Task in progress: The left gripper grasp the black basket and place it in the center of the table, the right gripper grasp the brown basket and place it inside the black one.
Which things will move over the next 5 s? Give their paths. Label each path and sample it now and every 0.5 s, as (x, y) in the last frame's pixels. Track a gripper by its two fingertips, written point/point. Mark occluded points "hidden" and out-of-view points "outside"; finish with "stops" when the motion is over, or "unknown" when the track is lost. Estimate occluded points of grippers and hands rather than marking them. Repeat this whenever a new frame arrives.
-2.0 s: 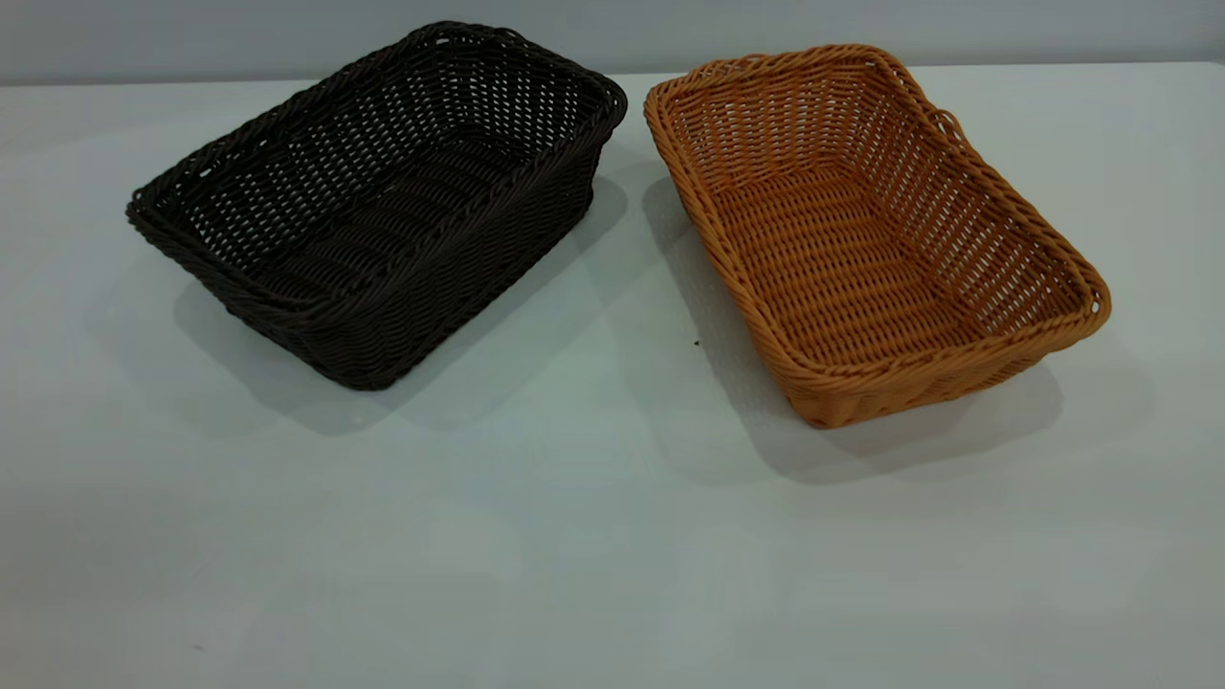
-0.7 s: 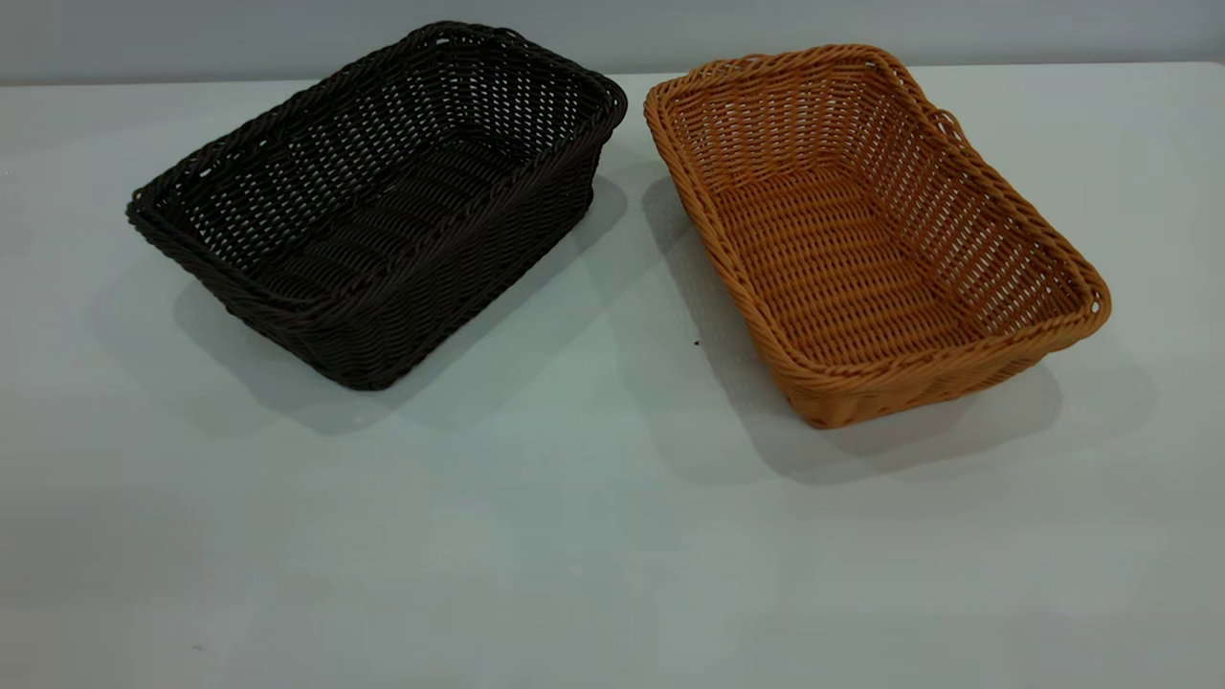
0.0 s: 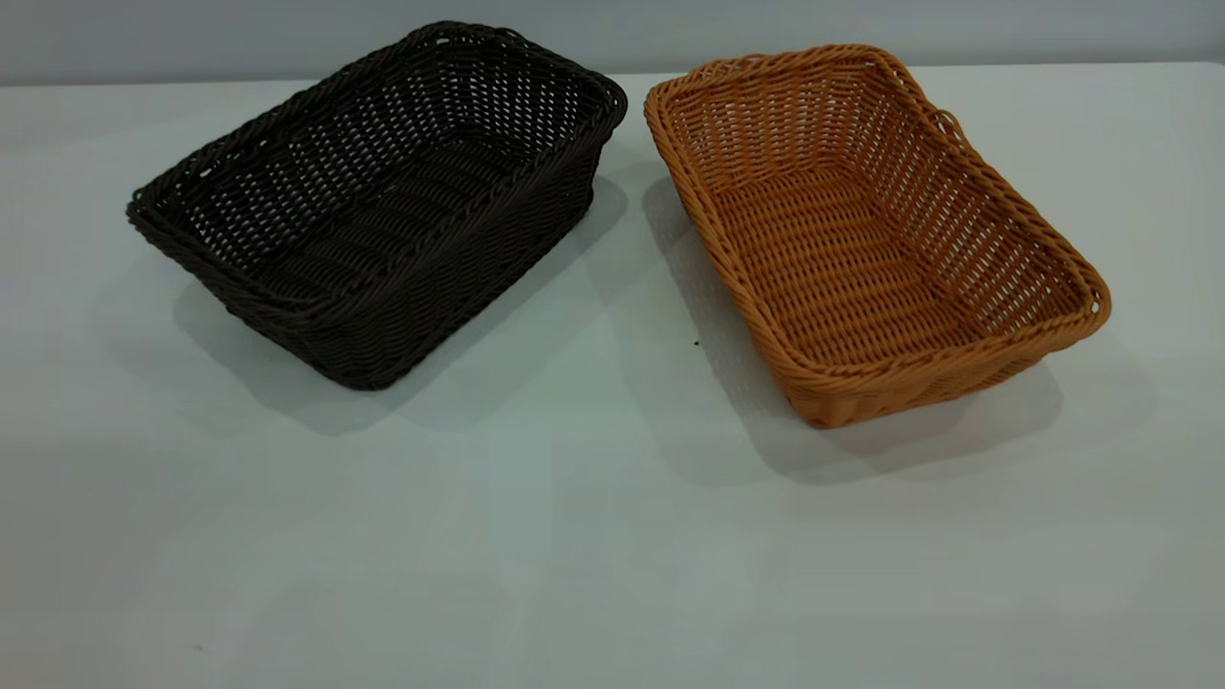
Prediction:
black wicker basket: (379, 203) (379, 203) (379, 203) (379, 203) (379, 203) (394, 199) (346, 151) (320, 149) (298, 155) (352, 192) (531, 275)
brown wicker basket: (871, 235) (871, 235) (871, 235) (871, 235) (871, 235) (871, 235) (871, 235) (871, 235) (894, 211) (952, 149) (1038, 54)
robot's left gripper: outside outside outside (208, 47)/(268, 67) (291, 107)/(344, 130) (326, 144)/(338, 150) (288, 50)/(295, 54) (250, 38)/(258, 42) (250, 38)/(257, 42) (347, 65)/(350, 71) (573, 147)/(573, 154)
robot's right gripper: outside outside outside outside outside (1174, 209)/outside (1014, 223)/(1083, 314) (910, 319)/(971, 401) (983, 343)/(997, 360) (1176, 112)/(1180, 122) outside

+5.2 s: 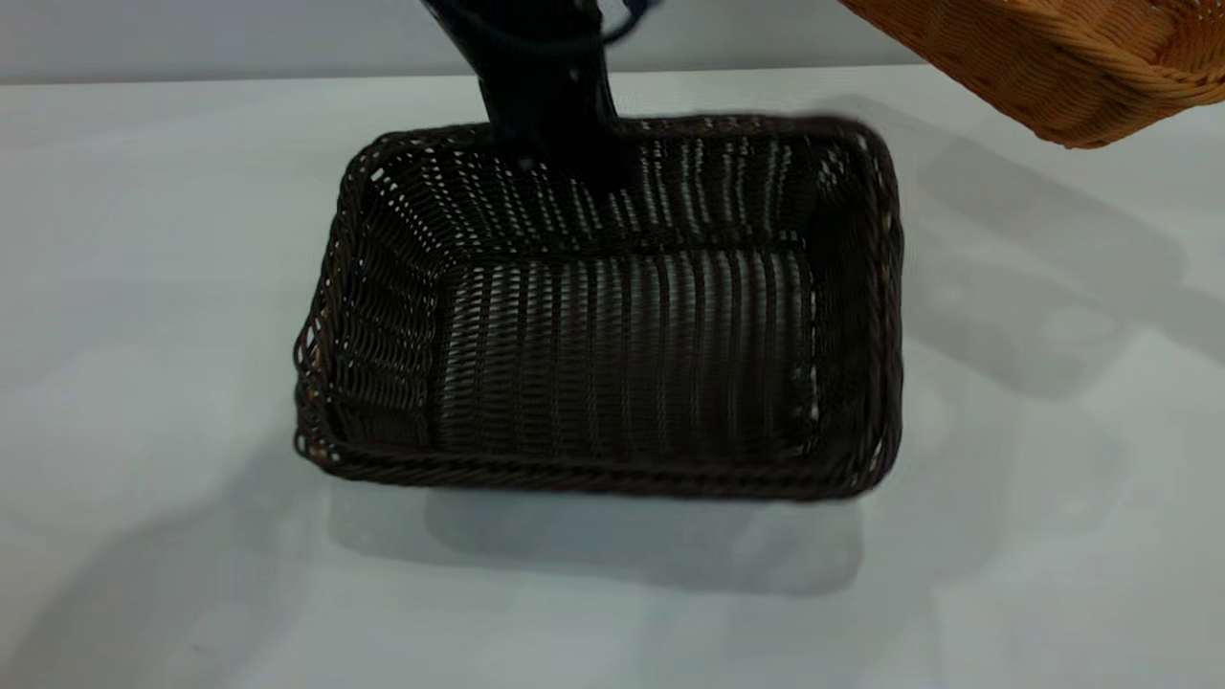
black wicker basket: (603, 308) (580, 335) stops
brown wicker basket: (1072, 15) (1076, 13) (1065, 19) (993, 51) (743, 153) (616, 227) (603, 252) stops
robot's left gripper: (623, 180)/(622, 188) (613, 206)/(611, 221) (608, 132)/(616, 178) (359, 11)/(386, 38) (263, 6)/(296, 27) (262, 5)/(296, 25) (262, 5)/(296, 25) (262, 5)/(296, 25) outside outside outside
robot's right gripper: outside outside outside outside (1017, 118)/(1025, 127) (869, 193)/(879, 200) (857, 232)/(866, 238) (842, 214)/(872, 235) (810, 143)/(877, 185) outside outside

